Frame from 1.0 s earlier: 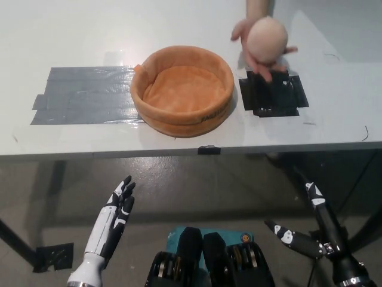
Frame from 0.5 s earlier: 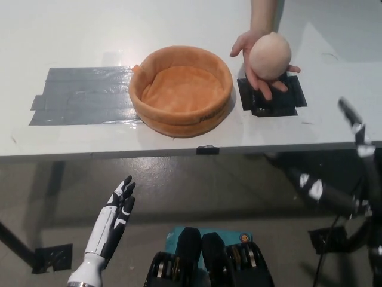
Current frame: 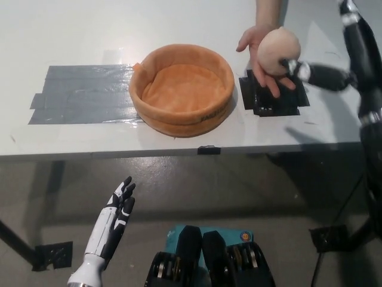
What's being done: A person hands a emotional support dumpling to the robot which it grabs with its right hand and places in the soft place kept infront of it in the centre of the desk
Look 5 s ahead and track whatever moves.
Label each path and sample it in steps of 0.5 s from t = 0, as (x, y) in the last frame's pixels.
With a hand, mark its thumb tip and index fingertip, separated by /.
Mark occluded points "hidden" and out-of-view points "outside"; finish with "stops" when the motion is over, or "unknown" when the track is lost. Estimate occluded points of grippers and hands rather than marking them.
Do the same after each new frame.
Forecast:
pale pink plush dumpling: (279, 51) (286, 48) (286, 50) (293, 51) (277, 27) (233, 9) (191, 54) (187, 81) (202, 87) stops
left white robot hand: (133, 198)/(134, 185) (132, 194)/(134, 179) (133, 191)/(135, 176) (134, 191)/(135, 175) (135, 190)/(136, 173) (136, 190)/(137, 173) (137, 189)/(138, 173) (138, 188)/(139, 171) stops
right black robot hand: (281, 62)/(333, 0) (254, 36)/(278, 0) (263, 71)/(281, 15) (277, 55)/(291, 29) (260, 28)/(278, 1) (217, 12)/(233, 6) (175, 57)/(183, 35) (161, 73)/(172, 23) (162, 65)/(180, 0) (200, 148)/(223, 77) (273, 191)/(305, 129)
human hand: (238, 50)/(263, 85) (240, 47)/(266, 87) (241, 45)/(263, 90) (242, 42)/(260, 89) (233, 11)/(247, 57) outside outside outside outside outside outside

